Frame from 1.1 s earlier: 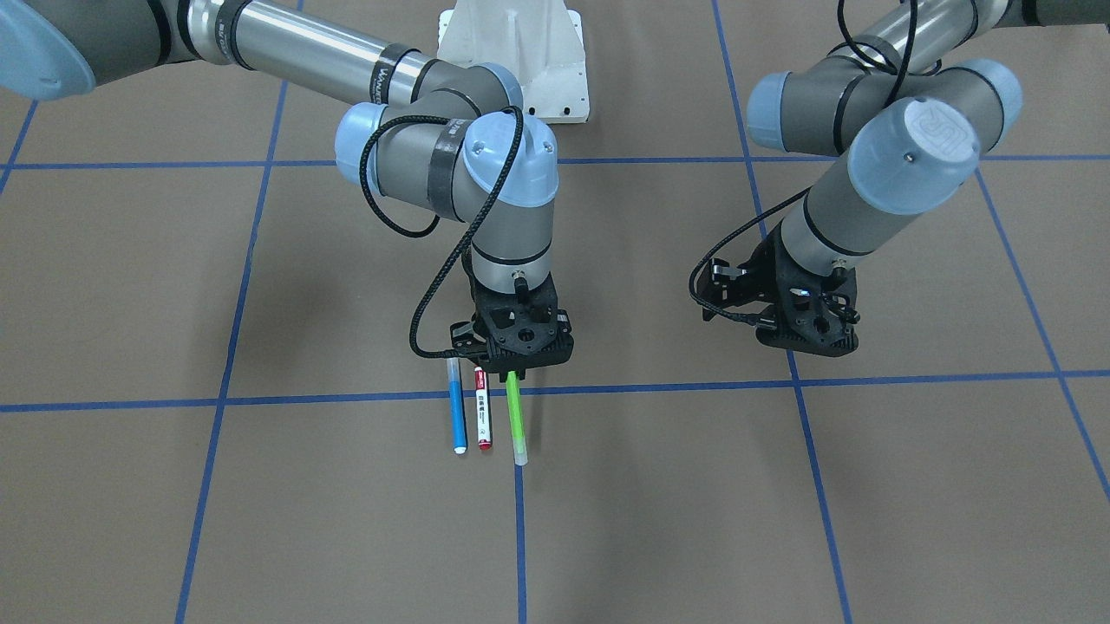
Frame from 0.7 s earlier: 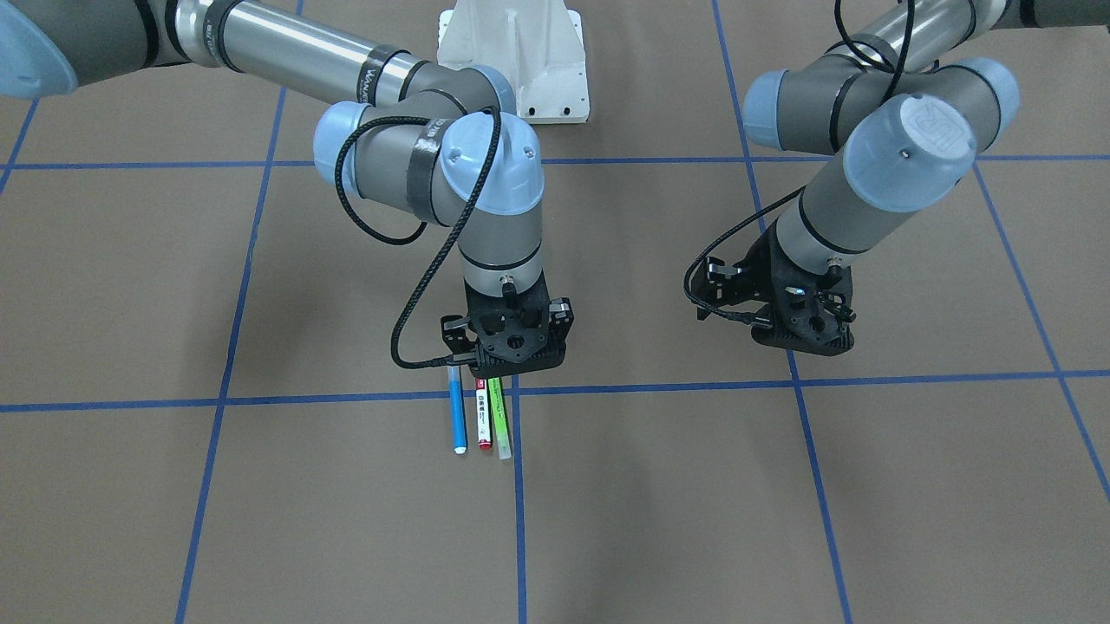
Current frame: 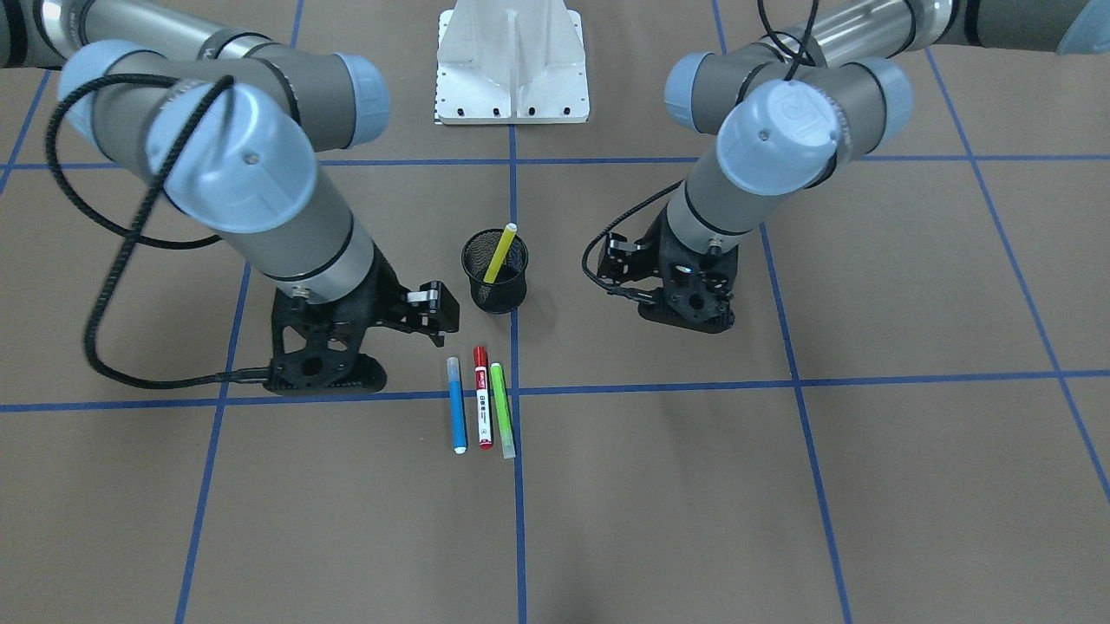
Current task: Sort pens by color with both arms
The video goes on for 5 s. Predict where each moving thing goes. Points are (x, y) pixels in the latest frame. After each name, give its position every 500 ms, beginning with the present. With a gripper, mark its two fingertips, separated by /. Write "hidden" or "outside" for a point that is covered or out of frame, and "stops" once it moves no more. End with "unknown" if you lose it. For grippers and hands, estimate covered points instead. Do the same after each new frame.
yellow highlighter pen: (496, 263) (496, 263) (496, 263) (496, 263) (495, 259) (492, 250) (489, 241) (517, 257) (549, 294) (555, 387) (538, 395)
robot's left gripper: (665, 301)/(613, 289) (577, 262)/(529, 244) (538, 241)/(498, 222) (529, 242)/(497, 226) (521, 239)/(500, 229) (514, 237)/(503, 231) (509, 217)/(497, 211) (533, 200)/(521, 193) (566, 258)/(552, 255) (563, 344)/(549, 343) (532, 351)/(519, 352)
robot's right gripper: (440, 340)/(363, 345) (365, 356)/(283, 354) (347, 366)/(264, 361) (345, 368)/(262, 363) (342, 369)/(259, 364) stops

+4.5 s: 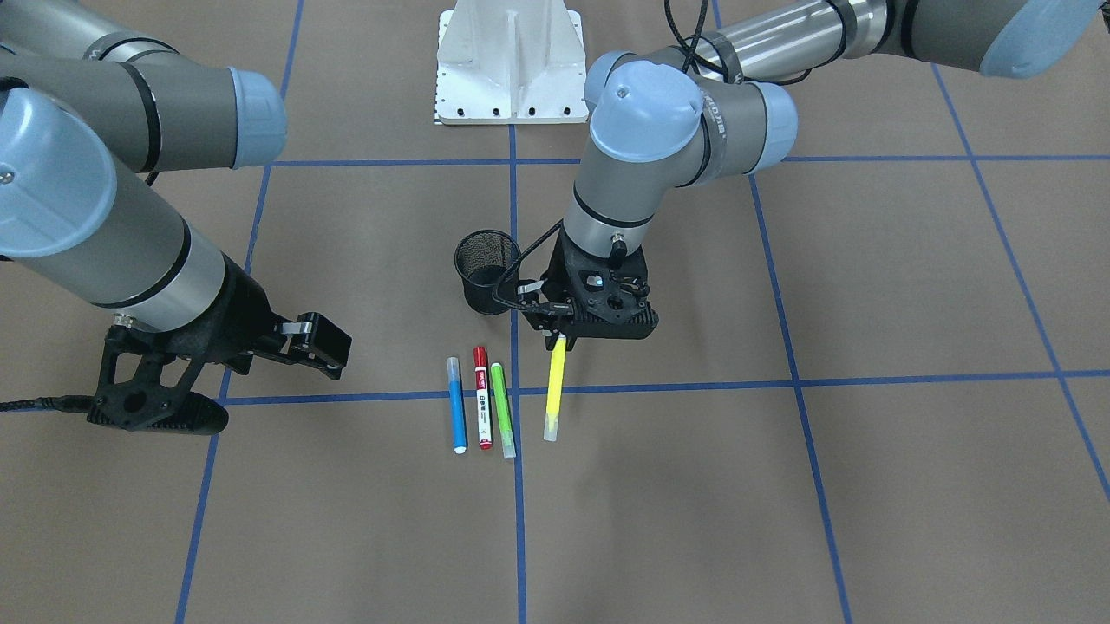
yellow highlighter pen: (555, 387) (539, 395) (522, 404) (524, 416) stops
robot's left gripper: (563, 343)/(549, 342) (533, 351)/(520, 351) (515, 361)/(502, 361) (528, 376)/(514, 377) (537, 382)/(522, 383) (550, 374)/(502, 373) (638, 381)/(564, 374) (873, 385)/(794, 368) outside/(1030, 327) outside outside
robot's right gripper: (338, 371)/(255, 368) (337, 372)/(254, 368) (336, 372)/(253, 368) (336, 372)/(253, 368) (337, 372)/(253, 371) (339, 372)/(254, 373) (333, 386)/(250, 393) (241, 423)/(155, 435) (38, 426)/outside outside outside

